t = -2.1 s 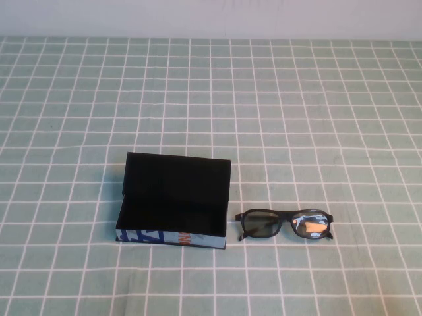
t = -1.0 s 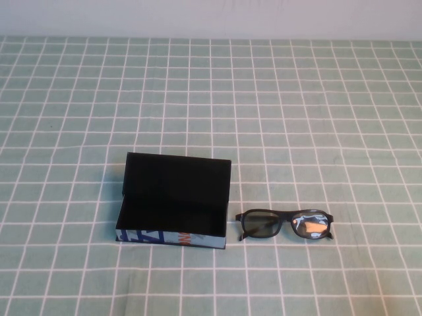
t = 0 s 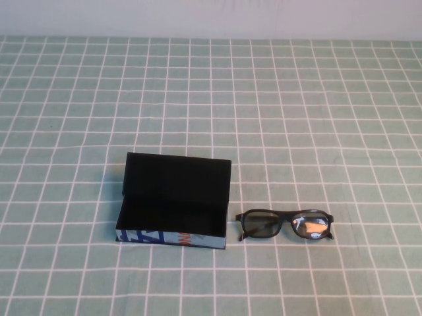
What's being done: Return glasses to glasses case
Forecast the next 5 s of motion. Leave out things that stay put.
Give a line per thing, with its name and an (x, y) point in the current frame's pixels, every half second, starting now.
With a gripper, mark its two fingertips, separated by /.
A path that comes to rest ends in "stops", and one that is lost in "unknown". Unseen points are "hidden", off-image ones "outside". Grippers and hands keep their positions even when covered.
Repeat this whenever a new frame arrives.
black-framed glasses: (285, 224) (285, 224) (285, 224) (285, 224) (285, 225) (286, 226) (286, 217) (264, 167) (203, 177) (173, 206) (175, 215)
robot's right gripper: outside outside outside (381, 154)/(382, 154) (292, 190)/(292, 188) (285, 219)/(290, 202) (282, 226)/(284, 220) (272, 158)/(273, 158) (186, 178)/(186, 177) (173, 209)/(173, 209) (169, 202)/(171, 193)

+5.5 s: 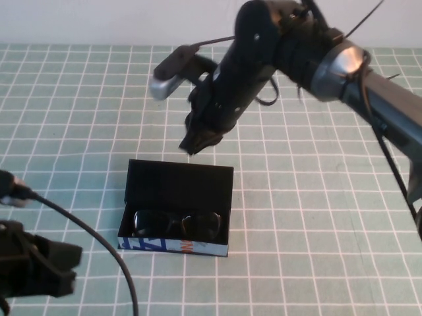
black glasses case: (176, 207) (176, 207) (176, 207) (176, 207) (174, 208) (172, 216) (171, 221) stops
robot's left gripper: (78, 247)/(78, 247) (149, 260)/(149, 260) (175, 257)/(175, 257) (176, 255)/(176, 255) (176, 255)/(176, 255) (175, 255)/(175, 255) (188, 289)/(188, 289) (99, 243)/(99, 243) outside outside outside
robot's right gripper: (189, 146)/(189, 145) (206, 141)/(206, 141) (196, 158)/(196, 158) (176, 154)/(176, 154) (171, 156)/(171, 156) (169, 197)/(169, 197) (170, 195)/(170, 195) (202, 104)/(202, 104) outside outside outside

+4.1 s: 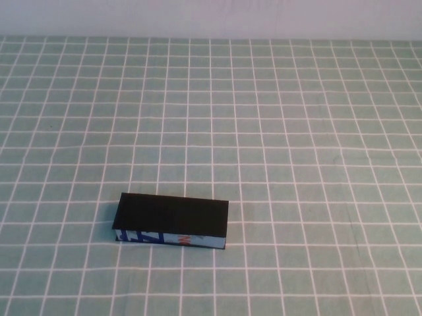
robot's left gripper: outside outside outside outside (4, 243)/(4, 243) outside outside outside stops

